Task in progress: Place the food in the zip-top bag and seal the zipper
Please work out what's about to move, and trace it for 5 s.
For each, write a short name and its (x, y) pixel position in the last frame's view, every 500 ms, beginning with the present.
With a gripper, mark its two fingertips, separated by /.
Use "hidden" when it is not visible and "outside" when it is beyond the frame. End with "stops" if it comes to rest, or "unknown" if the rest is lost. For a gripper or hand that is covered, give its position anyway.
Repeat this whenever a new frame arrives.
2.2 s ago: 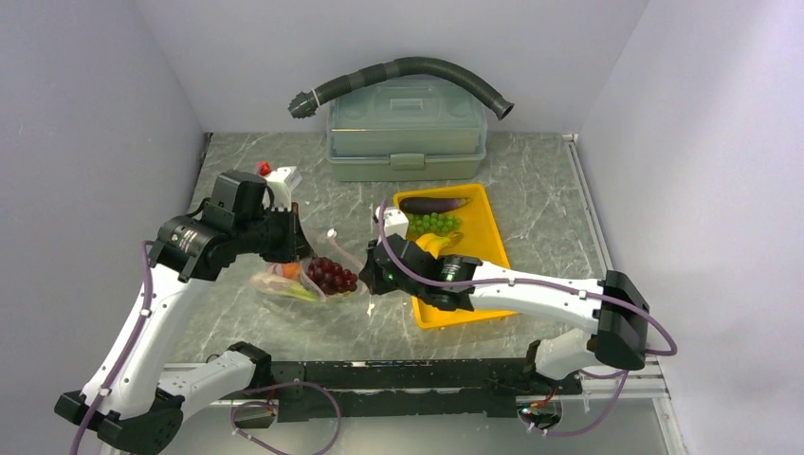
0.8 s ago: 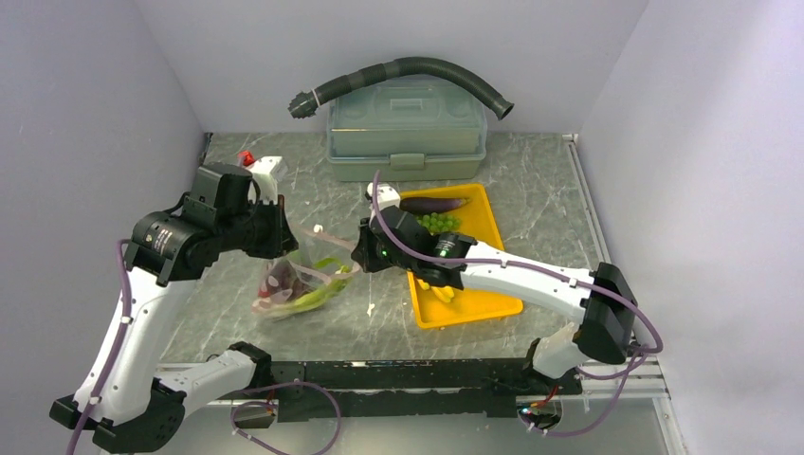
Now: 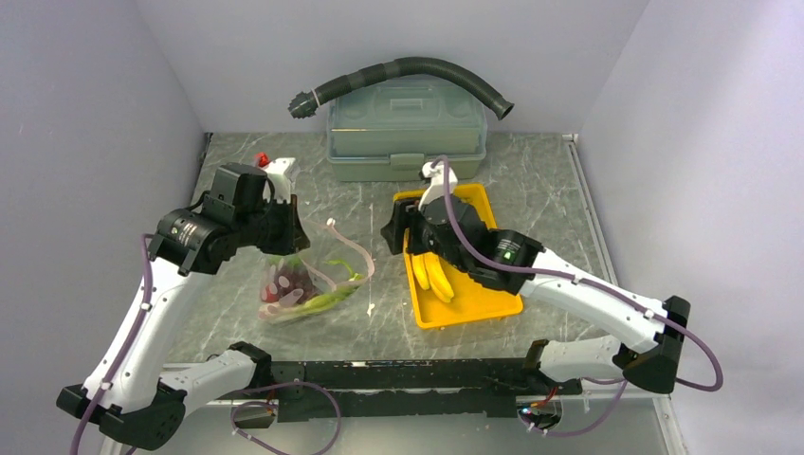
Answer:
green grape bunch: (433, 224) (433, 224) (433, 224) (433, 224) (432, 223) (430, 223) (433, 221) (438, 217) (436, 215) (407, 224) (368, 241)
robot's right gripper: (384, 229)/(410, 224) (423, 204)/(457, 202) (428, 212)/(460, 211) (416, 218)/(446, 217) (417, 220)/(444, 222) (428, 219)/(435, 220) (436, 222)/(436, 222) (449, 205)/(449, 205) (449, 201)/(449, 201) (416, 209)/(416, 208) (372, 224)/(372, 224)

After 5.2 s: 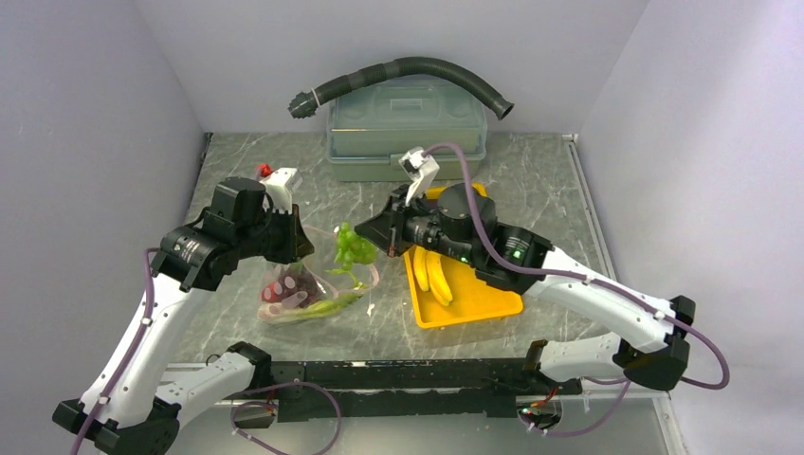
clear zip-top bag: (317, 278) (316, 279) (314, 279) (313, 280) (313, 280) (314, 279) (322, 270) (329, 264) (321, 267) (311, 275) (312, 278)
red grape bunch: (290, 288) (290, 288) (287, 288) (285, 288) (285, 288) (287, 288) (297, 290) (307, 288) (300, 286) (287, 286) (284, 286)
green grape bunch: (353, 248) (334, 257) (328, 265) (328, 269) (328, 270) (328, 270) (329, 270) (329, 267) (325, 265) (318, 268) (312, 271)
robot's right gripper: (357, 227)/(358, 227) (335, 237)/(335, 237) (321, 249)/(337, 244) (330, 238)/(354, 232) (348, 242)/(373, 235) (346, 263)/(370, 254) (361, 260)/(361, 260) (363, 246)/(363, 246) (362, 251)/(362, 251) (353, 254)/(357, 253) (364, 234)/(387, 226)

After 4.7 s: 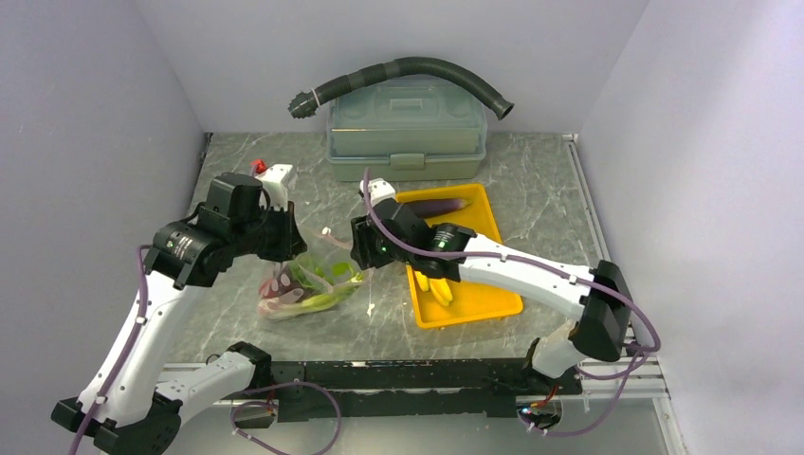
purple eggplant: (435, 207) (435, 207) (435, 207) (435, 207) (435, 207) (435, 207) (435, 207) (436, 205) (443, 200) (448, 196) (429, 205)
robot's right gripper: (353, 253)/(367, 248) (391, 209)/(419, 203) (430, 197)/(461, 198) (440, 196)/(467, 207) (447, 197)/(467, 215) (447, 201)/(462, 221) (446, 196)/(458, 217) (451, 200)/(455, 208) (458, 204)/(463, 214) (467, 181)/(474, 191) (447, 181)/(456, 187)

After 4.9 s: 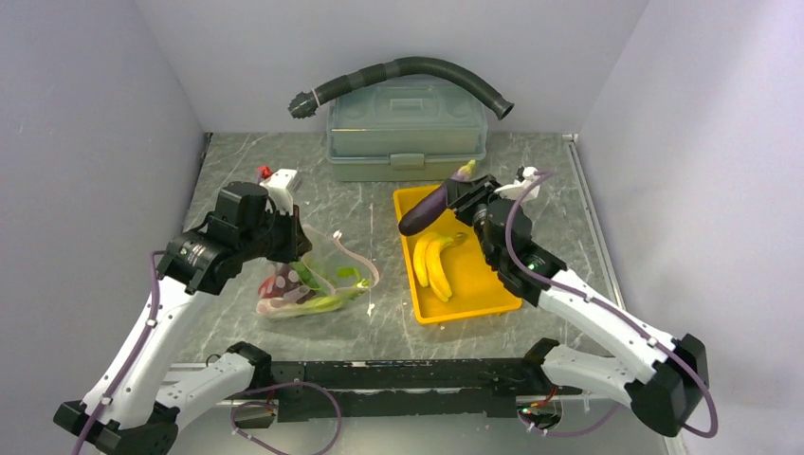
purple eggplant: (433, 202) (392, 223) (350, 242) (327, 244) (326, 251) (335, 270) stops
robot's right gripper: (450, 181)/(459, 187) (402, 200)/(412, 197) (348, 228)/(360, 218) (324, 234)/(336, 224) (319, 241)/(331, 232) (320, 255)/(343, 235) (325, 252)/(349, 229) (334, 243)/(358, 219) (358, 221)/(381, 201) (361, 206)/(386, 187) (354, 218)/(380, 199)

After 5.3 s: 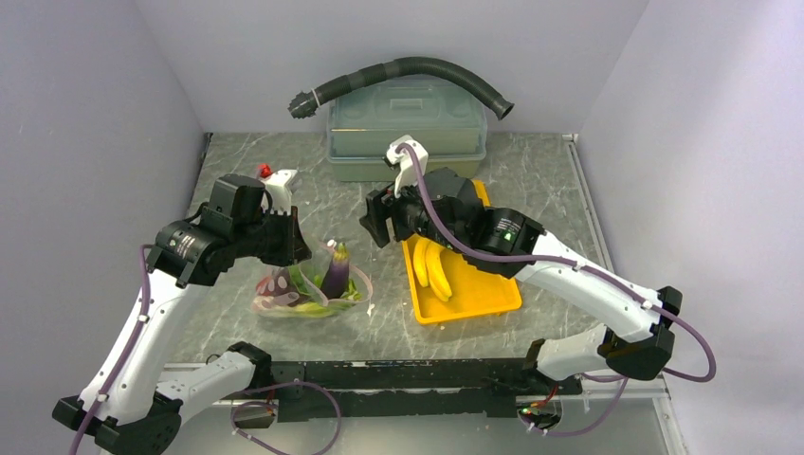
purple eggplant: (337, 273) (337, 273) (337, 273) (337, 273) (331, 264) (324, 262) (319, 263) (314, 264) (303, 263) (297, 271) (294, 276)
robot's right gripper: (361, 220)/(388, 201) (331, 254)/(351, 232) (328, 264)/(344, 247) (334, 261)/(342, 254) (335, 250)/(342, 242) (325, 257)/(333, 250) (330, 253)/(338, 246) (329, 256)/(337, 250) (318, 257)/(326, 251) (303, 272)/(310, 266) (310, 274)/(330, 258)

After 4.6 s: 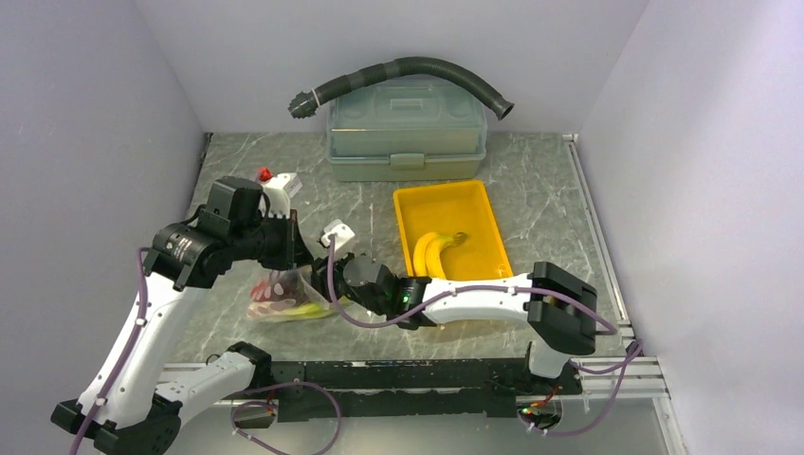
robot's right gripper: (305, 276)/(315, 268) (314, 268)/(337, 250) (367, 244)/(399, 228) (426, 234)/(463, 224) (453, 246)/(486, 232) (454, 249)/(481, 231) (446, 247)/(467, 226) (447, 247)/(465, 229) (448, 223)/(472, 210) (426, 222)/(453, 223) (425, 222)/(452, 232)

